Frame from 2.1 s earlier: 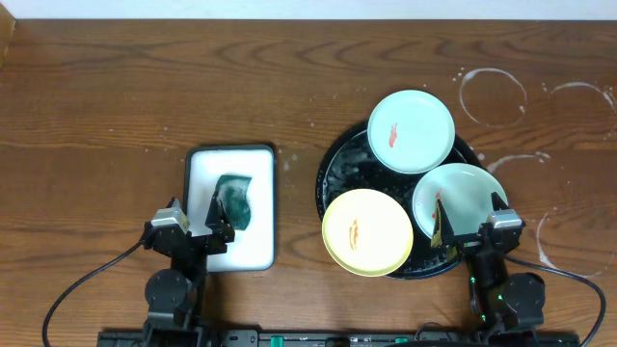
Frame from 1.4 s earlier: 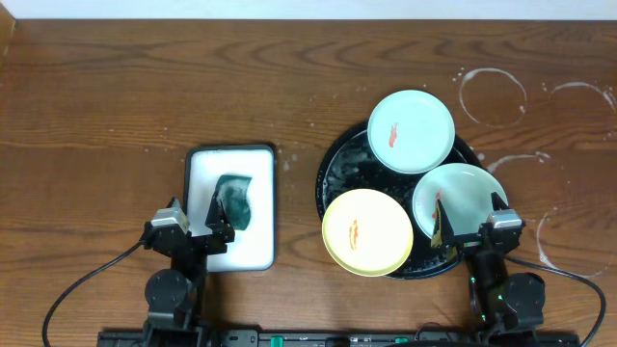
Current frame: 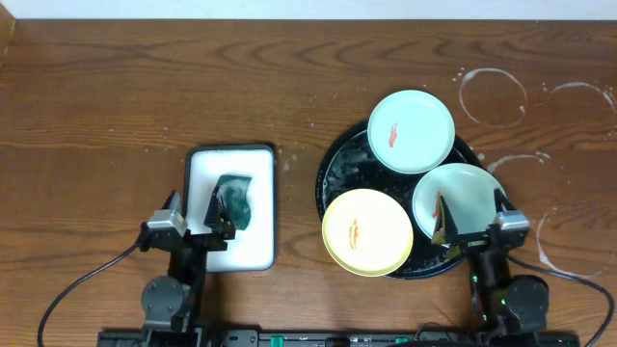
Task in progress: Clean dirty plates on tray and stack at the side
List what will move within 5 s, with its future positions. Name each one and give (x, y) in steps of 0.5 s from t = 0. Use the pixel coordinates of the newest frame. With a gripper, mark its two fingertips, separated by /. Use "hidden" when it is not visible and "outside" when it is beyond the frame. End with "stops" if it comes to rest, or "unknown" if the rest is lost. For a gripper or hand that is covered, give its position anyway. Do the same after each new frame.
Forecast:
green and yellow sponge: (232, 201) (232, 201) (232, 201) (234, 205) (235, 209) (236, 211) (234, 211) (232, 212) (231, 186) (233, 169) (247, 164)
mint green plate: (411, 131) (411, 131) (411, 131) (411, 131) (411, 131) (411, 131) (411, 131) (411, 131) (411, 131) (405, 133) (391, 142)
robot's left gripper: (176, 193)/(216, 189) (170, 167)/(214, 160) (188, 161)/(229, 152) (207, 188)/(237, 182) (230, 202)/(238, 201) (221, 199)/(244, 196) (222, 200)/(240, 197) (230, 205)/(233, 205) (224, 164)/(227, 164) (232, 162)/(235, 161) (238, 158)/(241, 158)
robot's right gripper: (442, 196)/(493, 190) (446, 181)/(503, 168) (419, 130)/(469, 122) (404, 134)/(449, 129) (403, 132)/(448, 130) (403, 132)/(448, 130) (403, 132)/(448, 130) (404, 132)/(449, 130) (425, 125)/(465, 127) (442, 134)/(454, 137) (419, 152)/(419, 152)

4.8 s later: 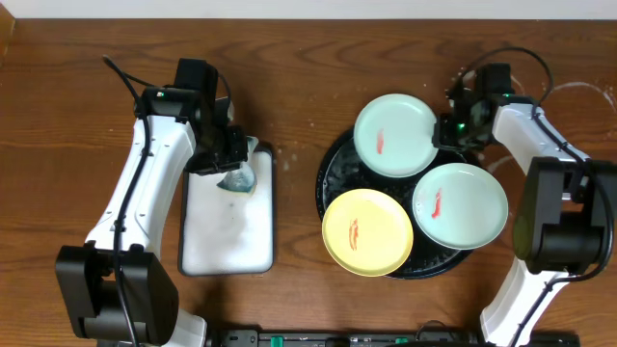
green and yellow sponge: (238, 169) (260, 156) (302, 134) (352, 133) (362, 145) (372, 157) (362, 154) (325, 155) (235, 166) (200, 185) (200, 203)
mint green plate: (396, 135) (383, 153) (388, 157) (389, 156) (390, 156) (390, 156) (384, 156) (384, 155) (386, 157) (391, 149) (396, 138)
mint green plate: (460, 205) (459, 209) (459, 212) (455, 218) (455, 218) (455, 218) (448, 218) stops
yellow plate: (367, 232) (369, 238) (368, 239) (362, 234) (362, 234) (362, 234) (354, 232) stops
robot's left gripper: (236, 162)/(238, 161) (254, 150)/(257, 149) (299, 129)/(302, 129) (353, 130)/(355, 130) (386, 150)/(388, 150) (365, 150)/(367, 149) (350, 143)/(353, 143) (318, 139)/(320, 140) (211, 138)/(214, 138) (194, 186)/(197, 185) (192, 190)/(195, 189)
robot's right gripper: (434, 141)/(434, 141) (419, 169)/(419, 169) (425, 151)/(428, 152) (430, 157)/(430, 157) (430, 158)/(430, 158) (431, 161)/(431, 161) (425, 163)/(425, 163) (425, 165)/(425, 165) (426, 163)/(426, 163) (435, 132)/(435, 132) (432, 116)/(432, 116)

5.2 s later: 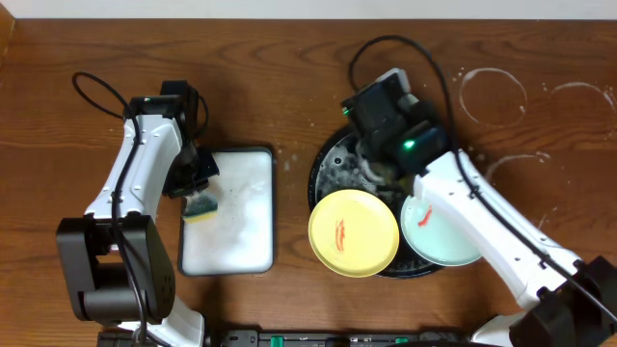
mint green plate: (395, 137) (386, 133) (396, 134) (415, 138) (454, 145) (548, 164) (549, 183) stops
mint green plate: (448, 222) (448, 222) (448, 222) (448, 222) (448, 222) (448, 222) (448, 222) (448, 222) (443, 212) (415, 162) (402, 166)
robot's right gripper: (425, 114)/(425, 114) (415, 114)/(415, 114) (416, 113)/(416, 113) (420, 118)/(420, 118) (509, 146)/(509, 146) (592, 202)/(592, 202) (560, 175)/(578, 200) (472, 217)/(498, 228) (490, 237)/(490, 237) (457, 167)/(457, 167) (434, 174)/(444, 176)

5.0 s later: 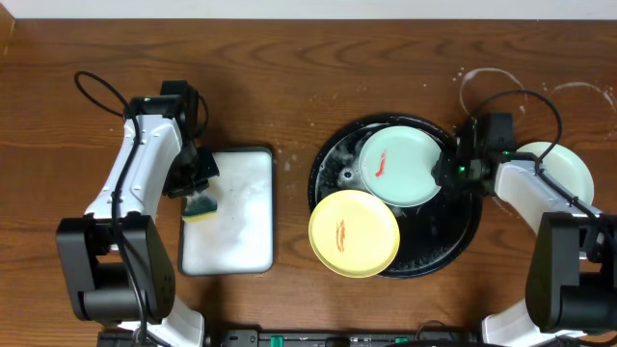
green and yellow sponge: (200, 203) (200, 203) (203, 203) (215, 200) (221, 195) (228, 189) (283, 172) (363, 138) (390, 158) (388, 162) (382, 158)
rectangular tray of soap foam: (227, 211) (227, 211) (227, 211) (227, 209) (228, 214) (229, 225) stops
robot's left gripper: (192, 190)/(195, 189) (192, 189)/(195, 188) (198, 188)/(201, 187) (215, 190)/(218, 189) (215, 199)/(218, 198) (223, 176)/(226, 175) (271, 164)/(274, 163) (377, 145)/(380, 145) (399, 154)/(401, 154) (383, 156)/(385, 156) (363, 149)/(366, 150)

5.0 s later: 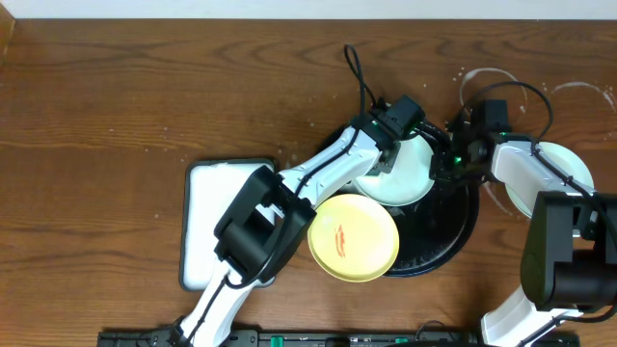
green and yellow sponge: (382, 158) (374, 147) (299, 147) (236, 183) (221, 196) (217, 201) (216, 201) (216, 201) (221, 205) (225, 210) (225, 211)
mint green plate: (393, 166) (388, 165) (388, 169) (391, 167) (406, 155) (423, 141) (421, 140) (420, 143) (420, 142) (418, 137) (460, 139)
robot's left gripper: (363, 149)/(365, 150) (347, 137)/(350, 138) (305, 131)/(307, 132) (220, 163)/(223, 163) (215, 189)/(218, 188) (210, 189)/(215, 188) (210, 189)/(215, 188) (210, 188)/(214, 188) (216, 190)/(219, 189) (221, 198)/(223, 198) (221, 198)/(223, 198)
robot's right gripper: (433, 173)/(433, 173) (428, 176)/(428, 176) (429, 176)/(429, 176) (431, 169)/(431, 169) (462, 154)/(462, 154) (471, 126)/(471, 126) (448, 124)/(448, 124) (454, 123)/(454, 123) (454, 123)/(454, 123) (447, 121)/(447, 121) (467, 131)/(467, 131)

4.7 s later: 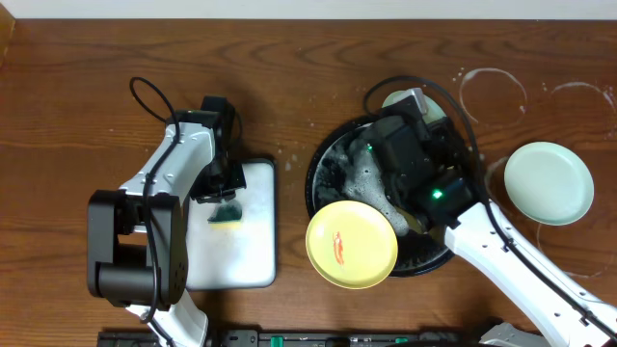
mint green plate: (416, 135) (489, 141) (540, 160) (551, 182) stops
yellow plate: (352, 245) (352, 245) (352, 245) (352, 245) (352, 245) (363, 248) (379, 254) (382, 255) (368, 237) (377, 208) (380, 197)
robot's right gripper: (448, 121)/(448, 121) (495, 138)/(495, 138) (601, 201)/(601, 201) (567, 177)/(582, 200) (436, 193)/(456, 197) (383, 241)/(395, 237) (388, 225)/(403, 221) (400, 216)/(415, 209) (405, 219)/(405, 219) (426, 197)/(426, 197) (416, 195)/(424, 194)

